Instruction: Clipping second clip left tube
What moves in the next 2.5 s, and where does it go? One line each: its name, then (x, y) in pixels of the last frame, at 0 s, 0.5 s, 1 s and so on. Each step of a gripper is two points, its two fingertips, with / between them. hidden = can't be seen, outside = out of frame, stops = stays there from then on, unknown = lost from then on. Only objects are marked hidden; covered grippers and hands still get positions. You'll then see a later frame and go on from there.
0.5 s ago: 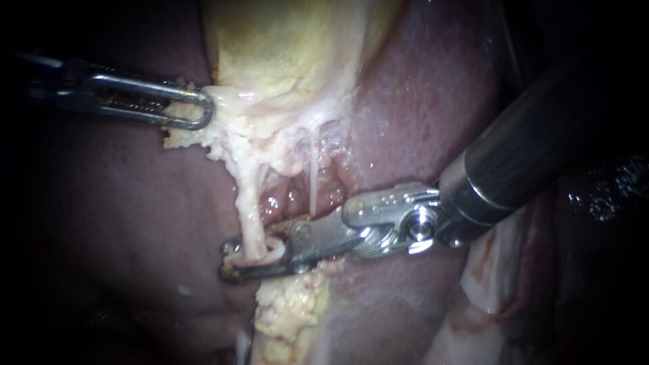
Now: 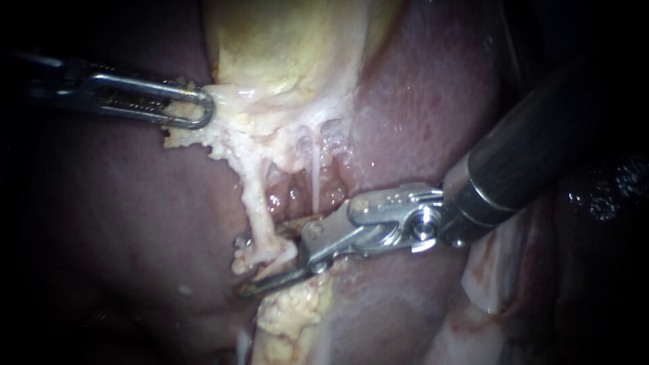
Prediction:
white surgical clip: (265, 261) (261, 258) (258, 256) (255, 264) (252, 276) (249, 287)
pale cystic duct tube: (260, 216) (255, 215) (251, 214) (249, 221) (247, 229) (244, 237)
right gripper: (236, 243)/(238, 293) (228, 242)/(234, 293) (221, 240)/(229, 293) (215, 250)/(223, 299) (210, 264)/(217, 307) (205, 278)/(211, 314)

